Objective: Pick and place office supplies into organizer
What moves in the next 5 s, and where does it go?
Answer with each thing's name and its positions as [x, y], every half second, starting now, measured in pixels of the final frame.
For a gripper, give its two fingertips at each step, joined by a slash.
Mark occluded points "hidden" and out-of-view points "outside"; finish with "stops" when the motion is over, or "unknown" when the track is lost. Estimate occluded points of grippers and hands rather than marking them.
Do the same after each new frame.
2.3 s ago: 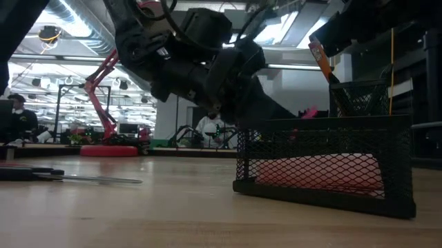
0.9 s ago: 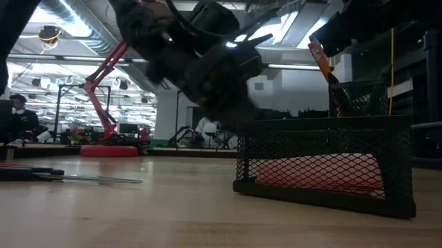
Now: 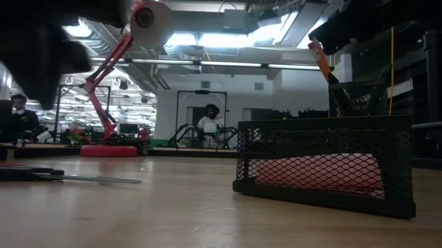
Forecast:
red and black scissors: [52, 175] [52, 175] [52, 175] [47, 175] [38, 176] [30, 177] [35, 174] [55, 157] [139, 96] [187, 70] [223, 52]
robot's left gripper: [57, 110]/[45, 102] outside outside outside outside outside outside outside [92, 114]/[90, 115] [155, 89]/[154, 90] [189, 67]/[189, 68]
robot's right gripper: [308, 36]/[306, 37] [306, 30]/[304, 32] [307, 38]/[305, 40] [308, 45]/[306, 47] [308, 46]/[306, 47] [308, 45]/[306, 47] [308, 45]/[306, 46] [307, 43]/[305, 45] [306, 37]/[304, 39] [304, 23]/[302, 26] outside

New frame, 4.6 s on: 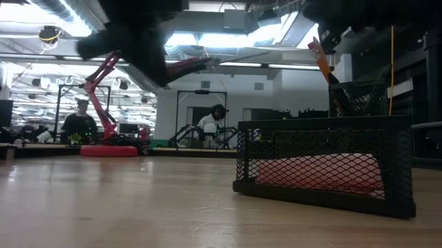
red and black scissors: [197, 65] [230, 49] [235, 42] [238, 43] [239, 43] [242, 44] [245, 44] [249, 45] [261, 40] [284, 25] [313, 22]
robot's left gripper: [163, 84]/[163, 84] [197, 61]/[196, 62] [207, 44]/[207, 45] [211, 41]/[210, 42] [211, 41]/[211, 42] [211, 40]/[211, 41] [212, 41]/[211, 42] [215, 37]/[211, 43] outside outside outside
robot's right gripper: [302, 13]/[300, 15] outside outside [242, 6]/[244, 17] [226, 11]/[228, 23] [227, 19]/[227, 24] [229, 20]/[229, 22] [234, 13]/[234, 15] [243, 13]/[243, 14] outside outside

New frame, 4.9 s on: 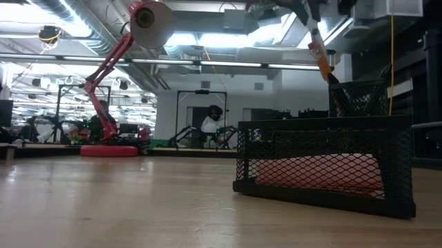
red and black scissors: [309, 21] [329, 27] [340, 45] [345, 66] [343, 78] [340, 84] stops
robot's left gripper: outside outside [190, 13]/[190, 12] [191, 15]/[191, 15] [191, 15]/[191, 15] [191, 14]/[191, 14] [189, 2]/[189, 2] [159, 27]/[159, 27] [136, 42]/[136, 42] [136, 66]/[136, 66] [129, 57]/[129, 56]
robot's right gripper: outside outside outside/[340, 0] [350, 26]/[348, 28] [356, 33]/[347, 41] [361, 1]/[345, 17] outside outside [332, 23]/[332, 23] [337, 59]/[337, 59] [344, 57]/[343, 57]

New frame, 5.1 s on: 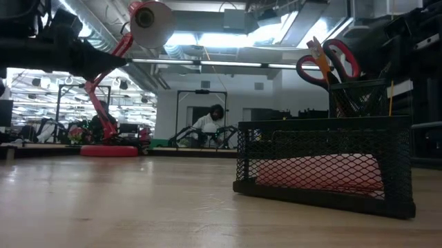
robot's right gripper: [344, 57]/[344, 57] [344, 62]/[344, 62] [341, 66]/[341, 66] [347, 58]/[346, 59] [349, 58]/[348, 59] [362, 53]/[360, 54] stops

